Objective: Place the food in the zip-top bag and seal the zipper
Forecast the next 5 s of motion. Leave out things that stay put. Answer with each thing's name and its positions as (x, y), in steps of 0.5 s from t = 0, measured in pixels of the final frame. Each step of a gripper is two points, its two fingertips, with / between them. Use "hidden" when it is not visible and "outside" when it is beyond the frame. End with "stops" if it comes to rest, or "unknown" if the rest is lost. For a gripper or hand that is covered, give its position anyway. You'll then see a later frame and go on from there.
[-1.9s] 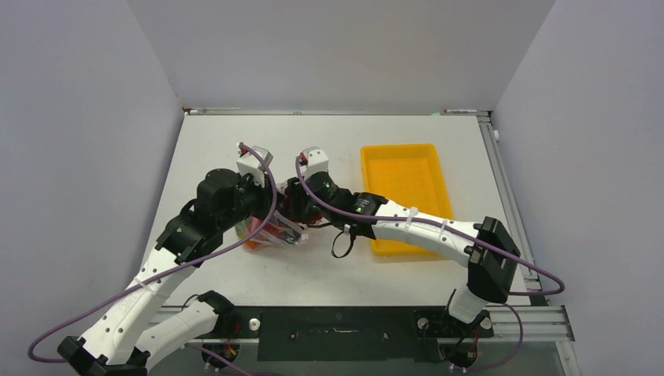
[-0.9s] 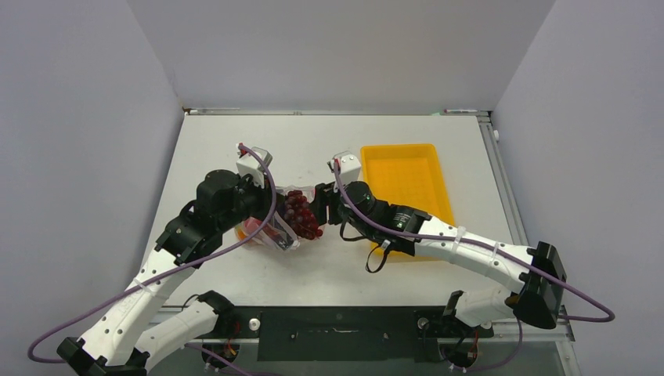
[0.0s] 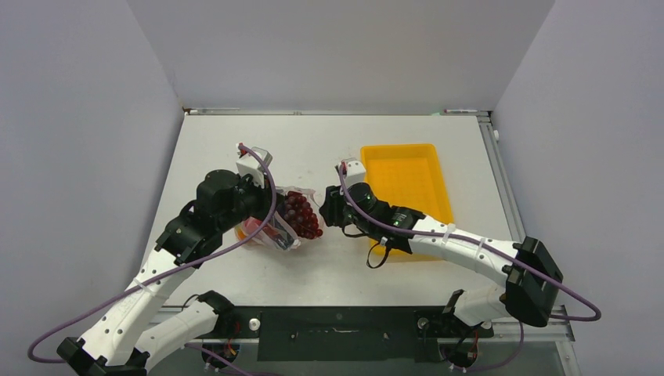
clear zip-top bag: (278, 219) (278, 220) (280, 221) (295, 217) (310, 213) (320, 220) (324, 208) (317, 211) (313, 217) (315, 213) (318, 208)
bunch of dark red grapes: (301, 215) (300, 217) (300, 218) (304, 212) (309, 206) (311, 212) (315, 201) (306, 209) (299, 217) (303, 214) (306, 210)
yellow fruit: hidden hidden hidden hidden (340, 212) (344, 221) (350, 205) (333, 207) (323, 213) (330, 210) (336, 206)
red tomato: (255, 227) (255, 227) (259, 227) (295, 232) (330, 237) (346, 245) (353, 229) (340, 229) (332, 234) (337, 232) (341, 231)
green and orange mango: (247, 234) (247, 233) (251, 233) (285, 239) (318, 246) (333, 254) (343, 239) (330, 240) (320, 246) (325, 242) (330, 239)
robot's right gripper: (320, 210)/(331, 207) (316, 215)/(325, 213) (317, 219)/(319, 219) (325, 212)/(328, 211) (328, 188)/(331, 187) (330, 179)/(333, 178) (336, 176)/(339, 175) (332, 178)/(334, 177) (320, 170)/(323, 169) (317, 173)/(319, 172) (308, 177)/(322, 170)

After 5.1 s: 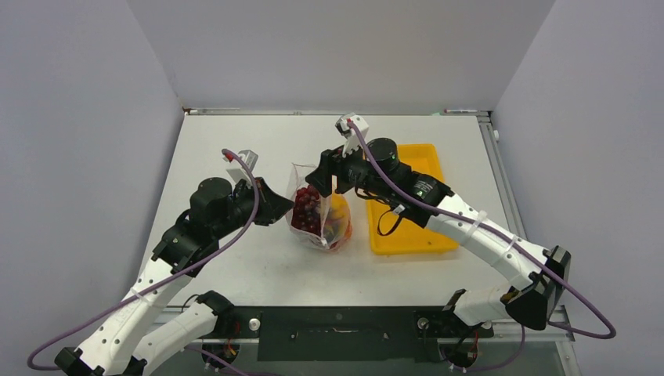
clear zip-top bag: (319, 208) (318, 207) (318, 207) (317, 207) (317, 207) (317, 207) (317, 207) (317, 208) (316, 223) (313, 249) (310, 273)
bunch of dark red grapes: (306, 210) (307, 209) (307, 208) (307, 208) (306, 209) (306, 209) (306, 209) (307, 210) (306, 223) (304, 248) (300, 272)
yellow fruit: (337, 206) (338, 205) (338, 205) (338, 205) (338, 205) (337, 206) (337, 206) (335, 207) (336, 221) (328, 240) (317, 262)
red tomato: (341, 231) (341, 230) (340, 229) (340, 228) (340, 228) (340, 228) (340, 228) hidden hidden (332, 280) (337, 295)
green and orange mango: (331, 239) hidden hidden hidden hidden hidden hidden hidden hidden (334, 290) (338, 305)
robot's left gripper: (292, 202)/(293, 202) (292, 202)/(293, 202) (290, 201)/(291, 201) (290, 201)/(291, 201) (290, 201)/(291, 201) (290, 202)/(291, 202) (290, 202)/(291, 202) (290, 202)/(291, 202) (282, 200)/(286, 200) (260, 190)/(270, 192) (268, 192)/(283, 209)
robot's right gripper: (306, 178)/(323, 168) (316, 202)/(333, 185) (324, 239)/(339, 217) (317, 259)/(335, 234) (316, 255)/(336, 231) (308, 251)/(326, 230) (315, 241)/(324, 231) (320, 235)/(322, 232) (319, 240)/(321, 236) (320, 254)/(321, 249) (316, 276)/(315, 271)

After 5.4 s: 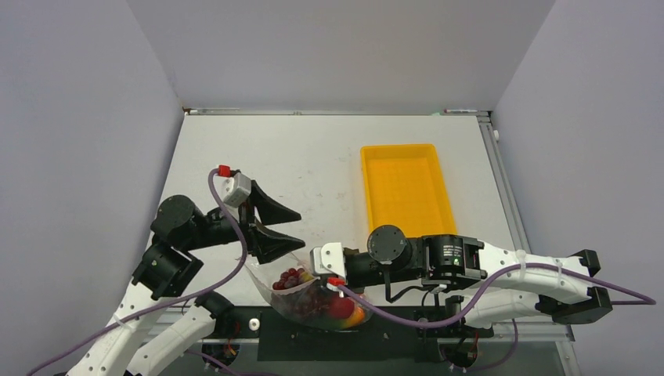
clear zip-top bag: (307, 292) (305, 288) (303, 284) (302, 284) (301, 284) (301, 285) (297, 284) (294, 284) stops
yellow fruit: (308, 278) (309, 271) (310, 263) (310, 261) (310, 262) (310, 264) (310, 267) stops
red tomato: (341, 306) (342, 296) (342, 285) (341, 280) (340, 278) (338, 275) (335, 277) (331, 278) stops
green and orange mango: (342, 318) (343, 311) (343, 304) (342, 299) (341, 297) (340, 295) (337, 295) (333, 295) stops
robot's left gripper: (301, 216)/(305, 240) (308, 238)/(305, 264) (307, 245)/(304, 267) (308, 248)/(308, 259) (306, 243)/(307, 261) (305, 249)/(306, 253) (303, 252)/(303, 254) stops
robot's right gripper: (313, 282)/(312, 278) (313, 270)/(313, 266) (315, 257)/(315, 253) (314, 256)/(314, 252) (307, 252)/(308, 248) (308, 252)/(309, 248) (307, 256)/(311, 244) (313, 264)/(317, 244) (310, 255)/(311, 249) (310, 259)/(311, 252) (310, 260)/(310, 256)

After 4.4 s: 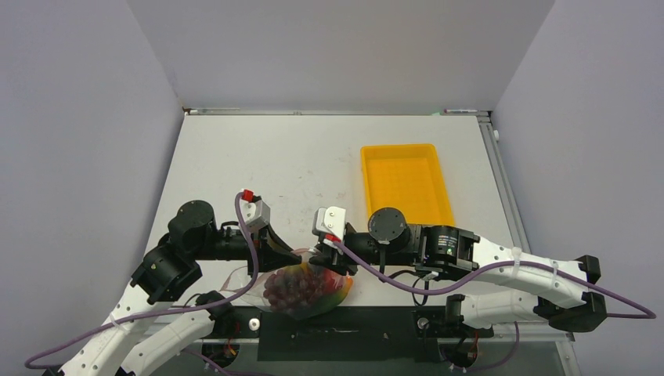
clear zip-top bag: (292, 284) (292, 284) (292, 285) (293, 287) (296, 287) (306, 286) (316, 285) (335, 278) (343, 268) (338, 267) (302, 274)
bunch of dark red grapes: (290, 288) (290, 288) (291, 290) (292, 292) (293, 291) (297, 288) (302, 284) (323, 281) (332, 273) (329, 273) (299, 277)
yellow fruit: (308, 270) (308, 270) (308, 272) (307, 274) (309, 274) (317, 272) (324, 269) (338, 262) (351, 251) (351, 249) hidden
red tomato: (329, 280) (329, 280) (330, 284) (331, 288) (333, 288) (339, 290) (344, 293) (366, 283) (374, 271) (368, 270) (325, 274)
green and orange mango: (331, 296) (331, 296) (331, 299) (331, 301) (334, 302) (341, 306) (347, 309) (375, 299) (380, 288) (371, 289) (302, 299)
robot's left gripper: (302, 257)/(302, 259) (303, 257)/(303, 259) (306, 246)/(305, 268) (312, 240)/(310, 264) (313, 248)/(311, 258) (312, 252)/(312, 255) (311, 249)/(311, 252) (310, 249)/(310, 251) (307, 247)/(307, 249) stops
robot's right gripper: (309, 259)/(311, 251) (310, 260)/(310, 256) (309, 263)/(309, 259) (307, 267)/(307, 263) (306, 266)/(306, 262) (307, 262)/(307, 258) (318, 258)/(319, 254) (331, 250)/(332, 246) (350, 235)/(351, 232) (355, 234)/(356, 230) (334, 251)/(343, 221)

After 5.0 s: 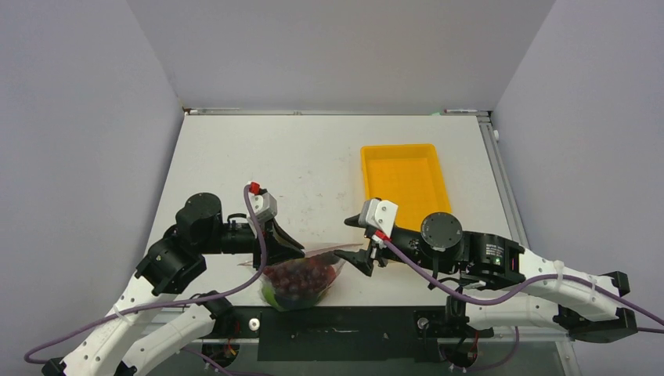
clear zip-top bag: (301, 274) (308, 275) (313, 277) (318, 280) (334, 274) (353, 265) (358, 260) (354, 248) (342, 232) (326, 204) (319, 167)
bunch of dark red grapes: (299, 276) (305, 280) (311, 280) (317, 280) (333, 275) (354, 264) (360, 260) (354, 249) (339, 233) (321, 204) (315, 166)
yellow fruit: hidden hidden hidden hidden hidden (351, 245) (355, 243) (356, 232) (355, 223) hidden hidden
red tomato: (325, 274) hidden hidden hidden hidden hidden hidden hidden (370, 251) (349, 223) (341, 183)
green and orange mango: (301, 299) (312, 298) (319, 300) (327, 302) (344, 296) (365, 288) (372, 285) (370, 278) (363, 267) (348, 238) (338, 198)
robot's left gripper: (304, 250)/(305, 252) (305, 252)/(305, 254) (305, 253)/(305, 255) (303, 254)/(304, 256) (302, 253)/(302, 255) (300, 250)/(300, 252) (299, 247)/(300, 251) (286, 219)/(297, 240) (275, 206)/(296, 229) (263, 204)/(290, 226) (260, 203)/(287, 225)
robot's right gripper: (335, 250)/(344, 222) (314, 268)/(317, 232) (311, 261)/(311, 253) (312, 258)/(312, 254) (334, 249)/(335, 245) (357, 235)/(359, 231) (362, 232)/(364, 228) (364, 222)/(366, 219) (347, 207)/(350, 204) (323, 178)/(326, 175) (322, 129)/(325, 126)

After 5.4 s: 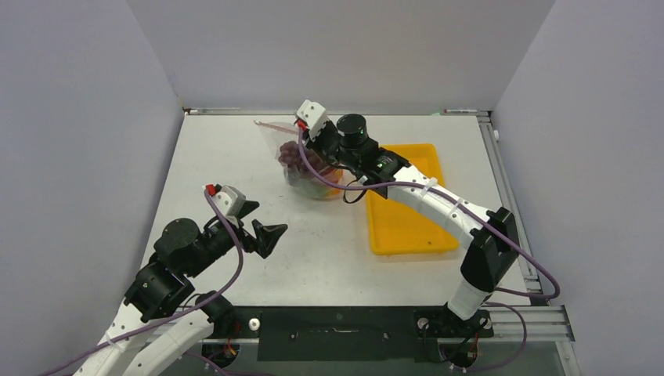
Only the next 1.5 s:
clear zip-top bag: (305, 160) (301, 188) (303, 210) (304, 224)
bunch of dark red grapes: (303, 160) (300, 193) (303, 222) (305, 240)
red tomato: (328, 173) (319, 184) (313, 185) (310, 186)
green and orange mango: (325, 188) (315, 196) (311, 190) (308, 187)
robot's right gripper: (302, 137)/(304, 134) (290, 189)/(291, 186) (305, 231)/(305, 227) (313, 235)/(319, 210)

